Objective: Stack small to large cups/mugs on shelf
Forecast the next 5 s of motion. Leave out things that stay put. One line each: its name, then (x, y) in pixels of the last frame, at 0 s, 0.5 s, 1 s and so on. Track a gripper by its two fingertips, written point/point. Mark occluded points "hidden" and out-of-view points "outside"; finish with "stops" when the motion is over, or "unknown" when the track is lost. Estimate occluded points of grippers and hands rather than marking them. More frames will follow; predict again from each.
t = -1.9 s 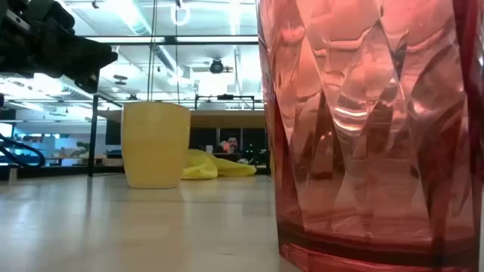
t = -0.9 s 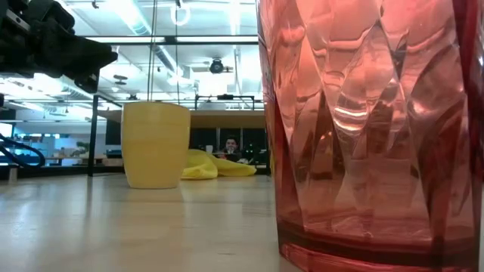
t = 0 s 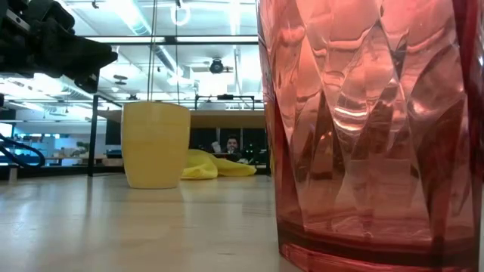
robot's left gripper: (116, 60)/(111, 54) (116, 59)/(111, 54) (117, 50)/(111, 45) (117, 33)/(111, 27) (117, 33)/(111, 27) (116, 33)/(111, 28) (116, 33)/(111, 27) outside (137, 1)/outside (164, 41)/(166, 37) (165, 78)/(167, 75)
robot's right gripper: outside outside outside outside outside outside outside outside outside outside (379, 7)/(376, 15)

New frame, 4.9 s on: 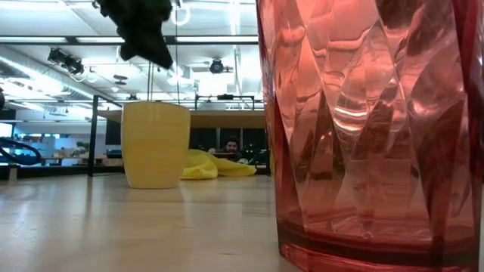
yellow ceramic mug: (155, 144) (155, 144) (155, 144) (155, 144) (154, 144) (144, 143) (128, 139) (113, 136) (87, 131) (59, 126) (58, 118)
robot's left gripper: (169, 70)/(171, 67) (156, 96)/(158, 91) (149, 103)/(152, 98) (145, 124)/(148, 120) (146, 129)/(148, 126) (145, 128)/(146, 127) (132, 129)/(133, 128) (113, 126)/(113, 125) (79, 121)/(80, 120) (54, 119)/(53, 117) (58, 118)/(57, 116)
robot's right gripper: outside/(375, 8) (379, 21)/(376, 28) (379, 22)/(376, 28) (376, 29)/(374, 35) (376, 30)/(374, 36) (375, 33)/(373, 39) (371, 55)/(369, 60) stops

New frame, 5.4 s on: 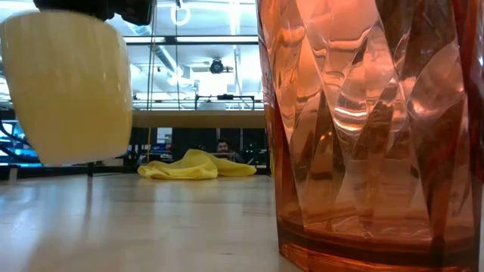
yellow ceramic mug: (67, 88) (54, 110) (30, 121) (26, 132) (27, 133) (28, 133) stops
robot's left gripper: (82, 82)/(82, 79) (68, 89)/(67, 87) (48, 99)/(47, 97) (51, 101)/(49, 99) (53, 103)/(51, 99) (55, 103)/(53, 99) (52, 103)/(49, 99) (90, 60)/(88, 51) (160, 50)/(161, 43) (165, 56)/(167, 51) (165, 56)/(167, 51)
robot's right gripper: (369, 56)/(367, 61) (369, 56)/(367, 61) (369, 58)/(367, 63) (368, 60)/(366, 65) (368, 60)/(366, 65) (368, 60)/(366, 65) (368, 60)/(366, 65) (373, 66)/(371, 70) (384, 78)/(382, 82) (389, 86)/(388, 90) (417, 108)/(419, 111)

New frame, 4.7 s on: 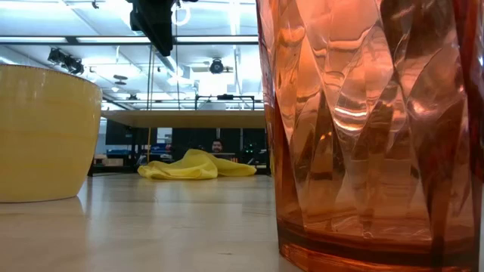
pink faceted tumbler: (374, 125) (374, 125) (374, 125) (374, 125) (374, 125) (374, 125) (374, 125) (355, 123) (291, 117) (218, 107) (189, 104)
robot's right gripper: (399, 95)/(399, 99) (423, 107)/(425, 110) (464, 98)/(464, 103) (466, 111)/(466, 115) outside outside outside outside (394, 14)/(394, 15) (286, 67)/(286, 67) (238, 100)/(238, 100)

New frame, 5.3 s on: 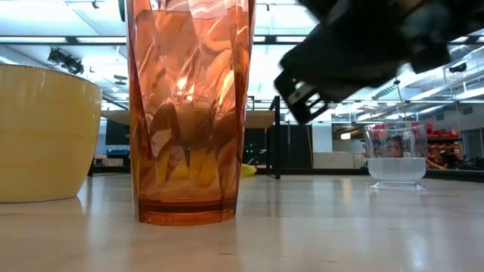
pink faceted tumbler: (188, 104) (186, 104) (184, 104) (158, 103) (155, 103) (152, 103) (148, 102) (145, 102) (143, 98) (144, 96) (169, 75)
robot's left gripper: (153, 36)/(153, 27) (147, 41)/(145, 29) (152, 42)/(150, 28) (147, 38)/(144, 23) (157, 23)/(155, 5) (150, 21)/(148, 4) (146, 44)/(144, 31) (141, 61)/(139, 49) (151, 67)/(150, 63) (161, 75)/(161, 73) (173, 71)/(173, 70)
robot's right gripper: (292, 63)/(292, 64) outside (194, 64)/(194, 64) (174, 96)/(174, 96) (173, 94)/(172, 94) (171, 94)/(171, 95) (169, 99)/(169, 99) (167, 103)/(167, 104) (172, 116)/(172, 117) (201, 113)/(201, 114) (272, 98)/(272, 98)

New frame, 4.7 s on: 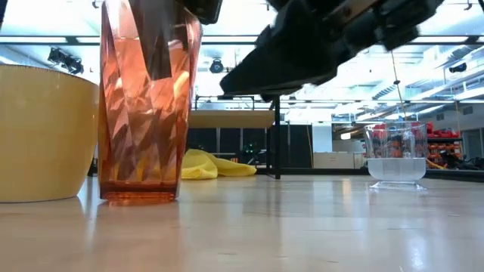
pink faceted tumbler: (146, 96) (185, 61) (196, 53) (196, 59) (193, 56) (183, 66) (172, 79) (151, 81) stops
robot's left gripper: (159, 79)/(159, 79) (191, 47)/(192, 46) (189, 36)/(190, 36) (185, 52)/(185, 52) (181, 40)/(182, 39) (170, 54)/(170, 54) (159, 66)/(159, 66) (139, 68)/(140, 68) (138, 68)/(140, 68) stops
robot's right gripper: (227, 85)/(227, 85) (281, 105)/(281, 105) (314, 153)/(314, 153) (311, 125)/(311, 125) (311, 125)/(310, 125) (308, 133)/(308, 133) stops

